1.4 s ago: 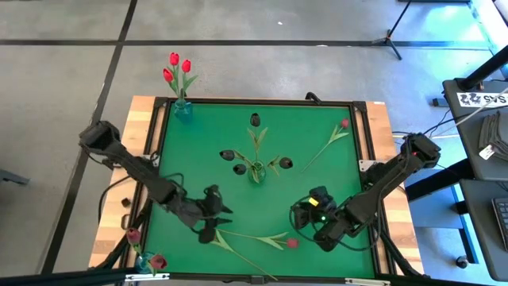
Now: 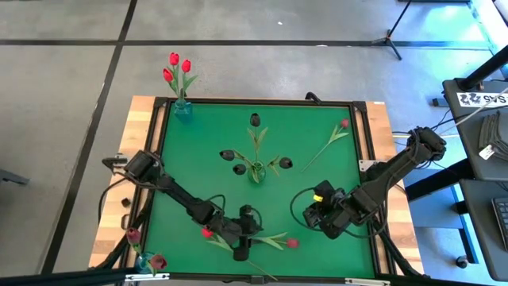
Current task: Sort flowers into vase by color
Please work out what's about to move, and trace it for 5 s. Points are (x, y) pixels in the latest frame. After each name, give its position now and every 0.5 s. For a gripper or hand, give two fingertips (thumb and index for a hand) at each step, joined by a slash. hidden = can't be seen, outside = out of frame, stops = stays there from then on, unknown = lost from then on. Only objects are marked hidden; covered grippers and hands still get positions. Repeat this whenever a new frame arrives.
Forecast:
dark pink tulip: (267, 239) (268, 240) (269, 238) (268, 234) (269, 218) (265, 202) (261, 193) (269, 188) (274, 183) (275, 178) (273, 177)
human hand: outside outside outside outside outside outside outside (31, 115)/(33, 121) (34, 79)/(35, 86) (28, 33)/(30, 38) outside
robot's left gripper: (263, 230)/(262, 241) (269, 237)/(268, 248) (273, 237)/(272, 244) (272, 236)/(271, 236) (272, 218)/(272, 218) (260, 195)/(260, 196) (245, 202)/(245, 203) (263, 199)/(262, 199) (266, 190)/(266, 191) (270, 187)/(270, 192) (270, 188)/(270, 195)
robot's right gripper: (306, 209)/(314, 205) (306, 209)/(314, 205) (307, 210)/(315, 205) (307, 211)/(315, 206) (306, 207)/(313, 202) (305, 207)/(312, 202) (294, 228)/(297, 217) (287, 210)/(287, 194) (267, 196)/(267, 182) (263, 181)/(263, 180) (264, 184)/(264, 183)

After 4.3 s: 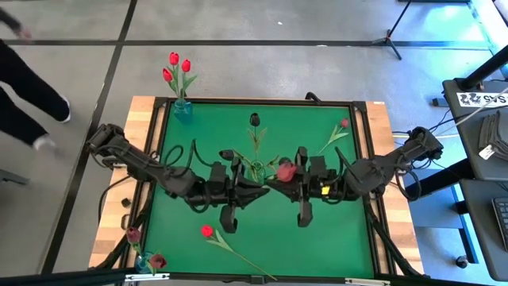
dark pink tulip: (275, 179) (274, 176) (272, 178) (271, 180) (270, 181) (213, 182) (164, 200) (125, 239) (90, 261) (89, 267) (112, 270)
robot's left gripper: (268, 187)/(268, 188) (271, 187)/(271, 194) (269, 190)/(269, 197) (269, 190)/(269, 196) (269, 192)/(269, 192) (254, 194)/(254, 194) (169, 216)/(169, 216) (128, 255)/(128, 255) (102, 257)/(102, 257) (90, 277)/(90, 277) (119, 269)/(119, 269)
robot's right gripper: (265, 183)/(265, 182) (264, 180)/(264, 179) (264, 189)/(264, 188) (263, 189)/(264, 188) (263, 191)/(264, 185) (277, 191)/(278, 176) (288, 202)/(288, 186) (282, 205)/(285, 191) (271, 203)/(277, 193) (267, 211)/(272, 202) (266, 211)/(272, 203)

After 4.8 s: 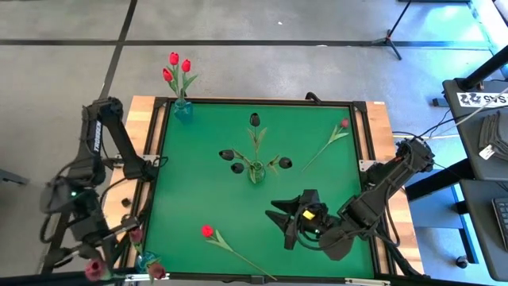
dark pink tulip: (107, 273) (120, 266) (130, 258) (131, 253) (128, 250) (130, 247) (133, 245) (133, 243) (134, 240) stops
robot's left gripper: (109, 277)/(109, 277) (128, 267)/(128, 267) (128, 257)/(128, 257) (132, 256)/(127, 258) (124, 258)/(115, 261) (126, 256)/(115, 259) (133, 253)/(124, 257) (135, 248)/(123, 253) (139, 235)/(129, 242) (139, 227)/(130, 234) (139, 219)/(130, 225)

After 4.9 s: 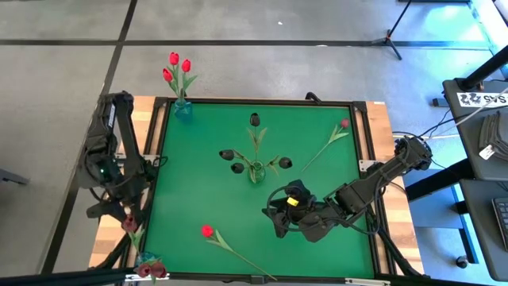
robot's left gripper: (140, 220)/(131, 226) (154, 195)/(145, 203) (179, 193)/(176, 202) (199, 196)/(198, 206) (211, 200)/(213, 208) (221, 187)/(226, 190) (213, 191)/(220, 191) (206, 206)/(215, 204) (206, 222)/(215, 220) (210, 234)/(219, 230) (211, 242)/(221, 239)
robot's right gripper: (262, 209)/(269, 203) (269, 201)/(276, 194) (265, 212)/(273, 205) (241, 245)/(245, 235) (244, 249)/(248, 239) (260, 232)/(265, 221) (294, 223)/(294, 210) (307, 230)/(306, 216) (305, 225)/(304, 211) (309, 222)/(308, 208) (311, 218)/(311, 204)

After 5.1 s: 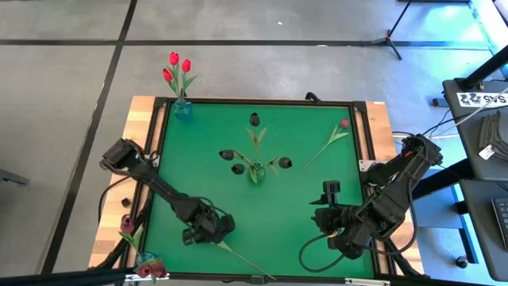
bright red tulip: (227, 246) (213, 217) (205, 170) (187, 118) (170, 81) (170, 81) (170, 89) (170, 91) stops
robot's left gripper: (210, 240)/(219, 237) (209, 215)/(210, 215) (201, 160)/(201, 160) (181, 86)/(181, 86) (163, 69)/(163, 69) (166, 70)/(166, 70) (171, 81)/(174, 81) (161, 97)/(169, 97) (162, 115)/(171, 115) (169, 128)/(174, 129) (193, 133)/(195, 138)
robot's right gripper: (312, 218)/(311, 204) (318, 210)/(317, 197) (328, 194)/(328, 180) (324, 136)/(332, 124) (317, 113)/(327, 104) (316, 112)/(326, 103) (312, 115)/(322, 106) (309, 122)/(317, 114) (311, 130)/(320, 123) (327, 133)/(337, 133) (330, 129)/(338, 134)

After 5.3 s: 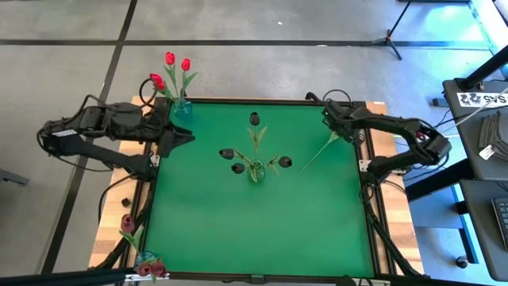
dark pink tulip: (332, 139) (331, 138) (325, 136) (318, 133) (311, 131) (299, 134) (278, 147) (263, 158) (257, 163) (253, 161) (215, 170)
robot's left gripper: (192, 134)/(194, 139) (191, 126)/(194, 132) (195, 123)/(198, 130) (199, 136)/(197, 145) (213, 150)/(210, 161) (244, 146)/(244, 161) (261, 152)/(261, 169) (266, 162)/(266, 178) (265, 164)/(265, 178) (266, 170)/(266, 170) (235, 177)/(235, 178)
robot's right gripper: (337, 129)/(344, 135) (337, 130)/(341, 133) (331, 125)/(332, 125) (327, 104)/(327, 104) (312, 115)/(312, 115) (292, 135)/(292, 135) (269, 145)/(269, 145) (258, 155)/(258, 155) (253, 161)/(253, 161) (254, 164)/(253, 159) (267, 165)/(266, 143)

